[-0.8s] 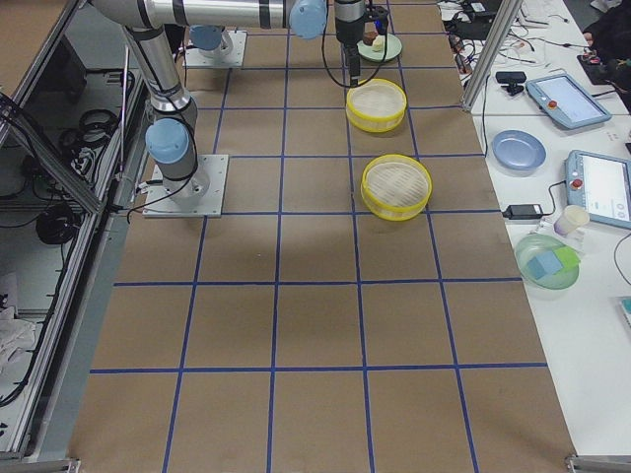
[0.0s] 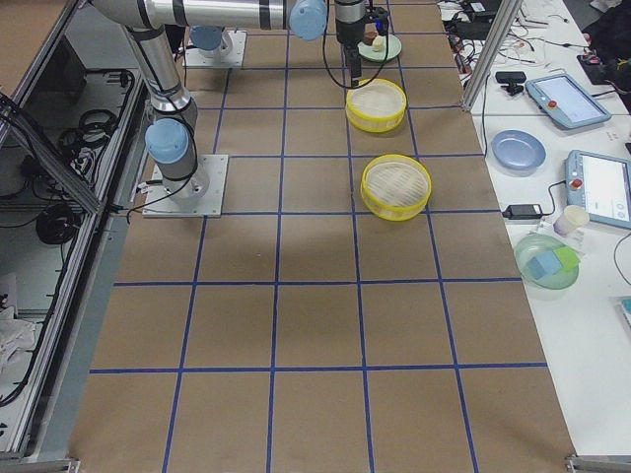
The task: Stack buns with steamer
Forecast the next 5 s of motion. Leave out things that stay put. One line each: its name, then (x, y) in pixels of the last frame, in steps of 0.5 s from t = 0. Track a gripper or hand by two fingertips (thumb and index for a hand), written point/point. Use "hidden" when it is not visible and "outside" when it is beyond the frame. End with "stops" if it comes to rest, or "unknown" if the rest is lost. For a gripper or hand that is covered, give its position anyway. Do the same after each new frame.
yellow steamer basket: (396, 187) (396, 187) (396, 187) (396, 187) (396, 187) (396, 187) (396, 180) (396, 169) (395, 158) (392, 132) (389, 116)
left gripper: (355, 84)/(354, 77) (367, 127)/(369, 120) (379, 166)/(383, 159) (392, 197)/(394, 189) (403, 226)/(404, 217) (404, 222)/(405, 217) (404, 211)/(405, 207) (403, 197)/(403, 193) (402, 182)/(402, 178) (397, 153)/(397, 149) (390, 136)/(391, 132)
right gripper: (383, 36)/(379, 33) (380, 29)/(378, 25) (378, 28)/(378, 23) (378, 37)/(378, 32) (378, 46)/(379, 40) (389, 40)/(389, 35) (391, 48)/(388, 44) (386, 63)/(380, 61) (382, 77)/(373, 77) (387, 51)/(378, 51) (389, 40)/(381, 39)
person's hand: outside outside outside outside (34, 17)/(32, 25) (26, 25)/(24, 34) (28, 26)/(26, 35) (36, 24)/(35, 32) (44, 21)/(44, 30) (14, 29)/(13, 38) outside

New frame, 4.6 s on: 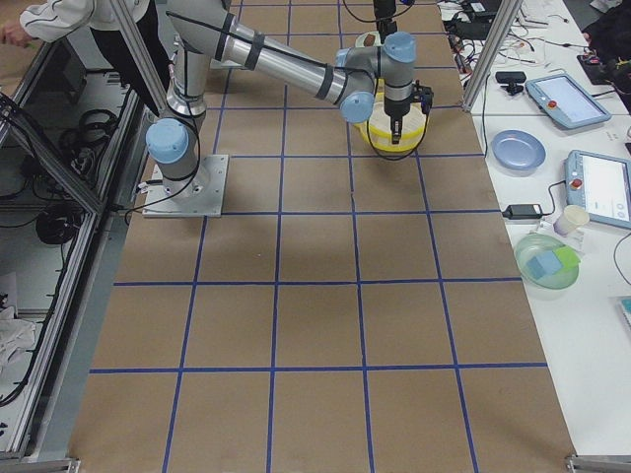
yellow steamer basket: (391, 123) (388, 113) (384, 103) (380, 93) stops
brown bun: (369, 39) hidden hidden hidden hidden hidden hidden hidden (383, 83) (392, 85) (393, 87)
left gripper: (395, 144)/(395, 140) (388, 133)/(389, 128) (381, 122)/(382, 117) (374, 110)/(375, 106) (373, 111)/(374, 105) (372, 108)/(372, 102) (371, 91)/(371, 84) (362, 81)/(362, 74) (354, 71)/(354, 64) (349, 71)/(349, 63) (348, 74)/(348, 67)
right gripper: (388, 41)/(381, 40) (389, 39)/(381, 39) (390, 38)/(382, 37) (390, 36)/(382, 36) (389, 37)/(381, 37) (387, 40)/(379, 40) (384, 48)/(376, 48) (385, 57)/(376, 57) (387, 66)/(377, 65) (388, 66)/(376, 64) outside
person's hand: (3, 32)/(2, 41) outside outside outside outside outside (128, 62)/(125, 68) (128, 58)/(126, 64) (128, 55)/(126, 61) stops

